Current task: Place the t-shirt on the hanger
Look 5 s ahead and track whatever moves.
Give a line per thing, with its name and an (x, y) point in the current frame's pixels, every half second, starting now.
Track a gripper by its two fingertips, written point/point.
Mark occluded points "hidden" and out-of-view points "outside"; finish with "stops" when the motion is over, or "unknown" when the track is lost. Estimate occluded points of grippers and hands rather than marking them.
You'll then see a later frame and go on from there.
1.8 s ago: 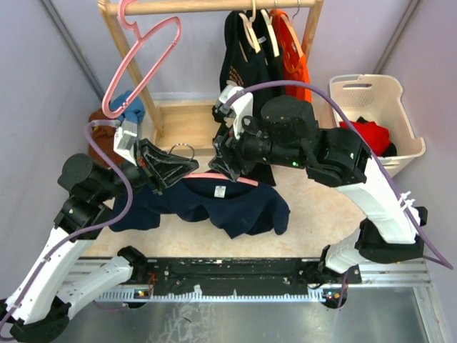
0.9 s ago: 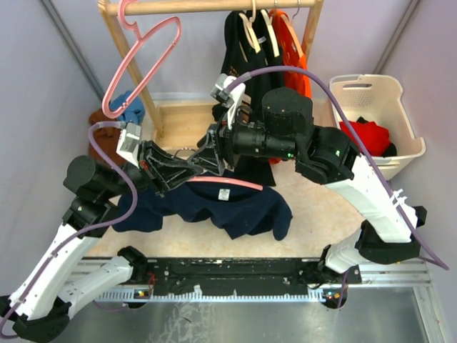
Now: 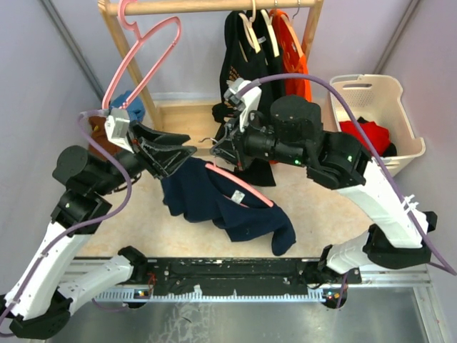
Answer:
navy t-shirt: (227, 204) (240, 203) (260, 215) (269, 225) (264, 224) (249, 216) (233, 207) (227, 203) (232, 207) (227, 217) (222, 223)
pink hanger with metal hook: (219, 177) (238, 178) (258, 191) (268, 204) (267, 202) (261, 191) (252, 184) (238, 177) (224, 172) (219, 187) (217, 197)
robot's left gripper: (189, 135)/(196, 146) (157, 147)/(168, 152) (153, 166)/(165, 178) (171, 189)/(178, 206) (177, 199)/(177, 199) (145, 175)/(145, 175) (128, 165)/(128, 165) (122, 166)/(125, 166) (122, 159)/(135, 162) (178, 154)/(185, 173) (206, 167)/(203, 190)
robot's right gripper: (211, 149)/(211, 149) (238, 147)/(238, 147) (265, 164)/(265, 164) (266, 178)/(266, 178) (266, 176)/(266, 176) (265, 159)/(265, 159) (260, 155)/(260, 155) (243, 147)/(243, 147) (222, 144)/(222, 144) (213, 164)/(213, 164) (212, 175)/(212, 175)

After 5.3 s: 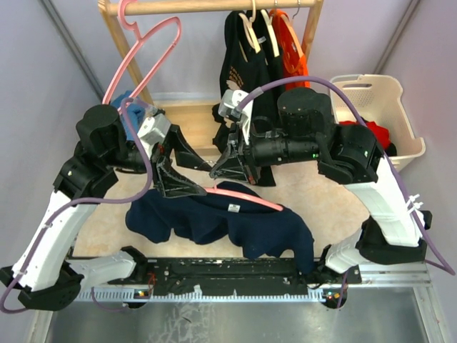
navy t-shirt: (221, 222) (220, 216) (223, 214) (221, 212) (218, 207) (214, 180) (214, 170) (215, 166) (215, 164) stops
pink hanger with metal hook: (215, 197) (211, 188) (212, 185) (213, 182) (213, 173) (213, 136) (210, 124) (208, 119) (207, 116) stops
robot's left gripper: (213, 169)/(208, 191) (221, 165)/(217, 181) (220, 171)/(218, 179) (221, 174)/(220, 176) (221, 166)/(221, 168) (212, 126)/(213, 129) (202, 99)/(203, 102) (204, 103)/(205, 105) stops
robot's right gripper: (210, 173)/(210, 173) (204, 163)/(204, 163) (205, 160)/(205, 160) (207, 159)/(207, 157) (222, 146)/(236, 131) (281, 125)/(298, 123) (248, 113)/(266, 115) (262, 98)/(278, 103) (262, 94)/(271, 96) (262, 93)/(262, 93) (252, 94)/(252, 94)

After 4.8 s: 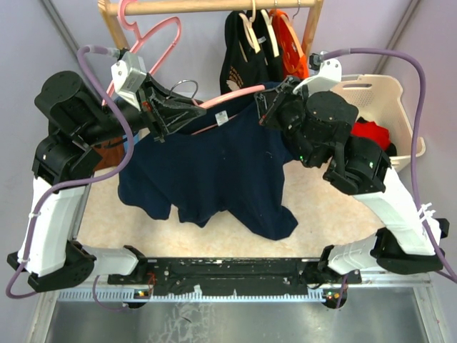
navy t-shirt: (212, 163) (214, 163) (219, 152) (235, 127) (216, 149) (209, 183) (211, 207) (212, 214) (219, 212) (235, 193) (233, 147)
pink hanger with metal hook: (204, 116) (208, 115) (208, 105) (187, 93) (187, 104) (197, 141) (204, 171) (203, 177) (207, 171) (218, 143) (227, 84)
robot's left gripper: (205, 105)/(206, 108) (209, 105)/(210, 107) (205, 91)/(206, 94) (172, 78)/(174, 82) (143, 71)/(144, 75) (208, 131)/(208, 133) (208, 167)/(207, 169) (209, 167)/(208, 169) (207, 145)/(207, 151) (167, 108)/(177, 113) (147, 108)/(158, 113)
robot's right gripper: (256, 93)/(256, 93) (242, 99)/(242, 99) (238, 99)/(254, 98) (247, 97)/(263, 90) (278, 117)/(290, 103) (336, 131)/(343, 103) (248, 172)/(260, 147) (245, 184)/(248, 174) (247, 169)/(247, 167) (262, 162)/(263, 160) (275, 111)/(277, 110)

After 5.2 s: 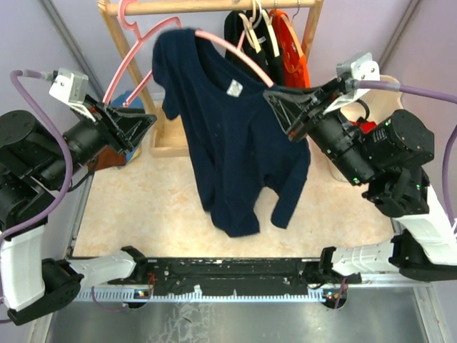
navy t-shirt: (233, 131) (231, 123) (236, 135) (228, 125) (224, 124) (227, 125) stops
pink hanger with metal hook: (231, 63) (231, 57) (236, 68) (218, 48) (223, 44) (225, 44) stops
robot's left gripper: (144, 109)/(155, 114) (151, 112)/(161, 116) (163, 118)/(171, 122) (159, 118)/(168, 122) (161, 119)/(170, 123) (169, 121)/(177, 125) (185, 146)/(194, 147) (188, 140)/(198, 141) (199, 129)/(205, 131) (205, 128)/(207, 129) (206, 109)/(206, 109)
robot's right gripper: (269, 88)/(271, 86) (258, 54)/(260, 52) (262, 93)/(264, 93) (237, 62)/(239, 62) (236, 54)/(237, 53) (229, 58)/(246, 53) (248, 61)/(283, 51) (283, 134)/(310, 124) (271, 160)/(295, 151) (265, 166)/(288, 156) (261, 165)/(285, 156)

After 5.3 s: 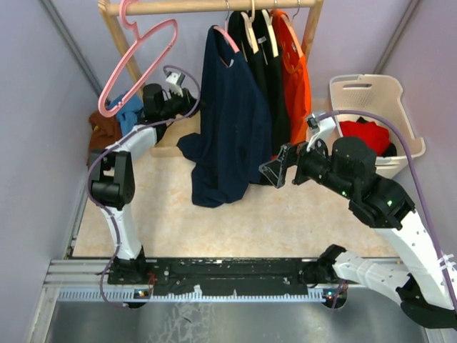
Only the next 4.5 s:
navy t-shirt: (228, 124) (228, 124) (228, 124) (227, 124) (222, 124) (217, 124) stops
robot's left gripper: (201, 102)/(204, 103) (197, 126)/(205, 129) (206, 128)/(207, 128) (203, 94)/(203, 94) (209, 72)/(209, 72) (213, 108)/(222, 108) (186, 109)/(205, 109) (174, 150)/(194, 150) (164, 170)/(184, 173) (162, 177)/(182, 182)
robot's right gripper: (261, 165)/(284, 156) (261, 172)/(283, 162) (261, 174)/(283, 164) (261, 173)/(283, 164) (265, 173)/(289, 165) (265, 172)/(289, 164) (268, 176)/(292, 170) (273, 188)/(296, 183) (284, 190)/(308, 188) (289, 188)/(313, 188)

